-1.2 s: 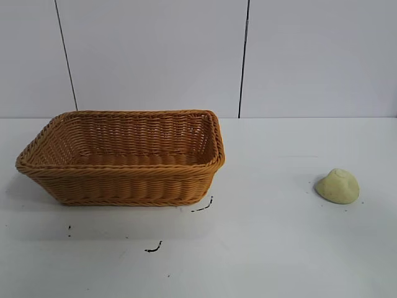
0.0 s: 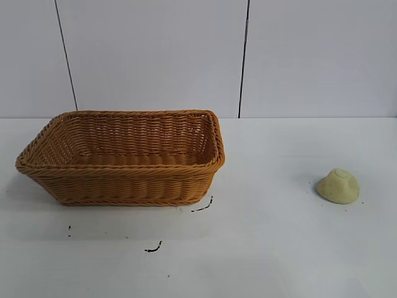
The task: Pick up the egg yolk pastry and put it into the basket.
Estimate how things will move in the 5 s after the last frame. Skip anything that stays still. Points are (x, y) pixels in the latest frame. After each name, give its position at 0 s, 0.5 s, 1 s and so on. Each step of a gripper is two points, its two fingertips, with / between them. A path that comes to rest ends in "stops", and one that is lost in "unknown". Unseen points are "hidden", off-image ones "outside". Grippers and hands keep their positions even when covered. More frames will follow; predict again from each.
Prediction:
pale yellow egg yolk pastry: (338, 186) (338, 186) (338, 186) (338, 186) (338, 186) (339, 184) (330, 152) (320, 113) (310, 73) (233, 104) (157, 134)
robot's right gripper: outside (382, 86)/outside (349, 125)/(385, 120) (338, 162)/(372, 158) (330, 194)/(362, 190) (340, 188)/(349, 187) (355, 119)/(364, 118) (346, 83)/(355, 83) (255, 78)/(263, 77) (157, 100)/(166, 98) (137, 156)/(146, 153)

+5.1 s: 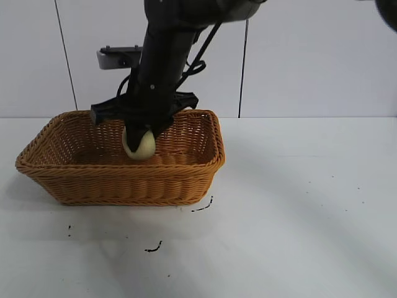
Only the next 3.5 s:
pale yellow egg yolk pastry: (139, 142) (139, 161) stops
robot's right gripper: (138, 165)/(148, 161) (126, 129)/(156, 121) (192, 91)/(219, 86) (303, 84)/(331, 82) (326, 84)/(358, 83) outside outside outside

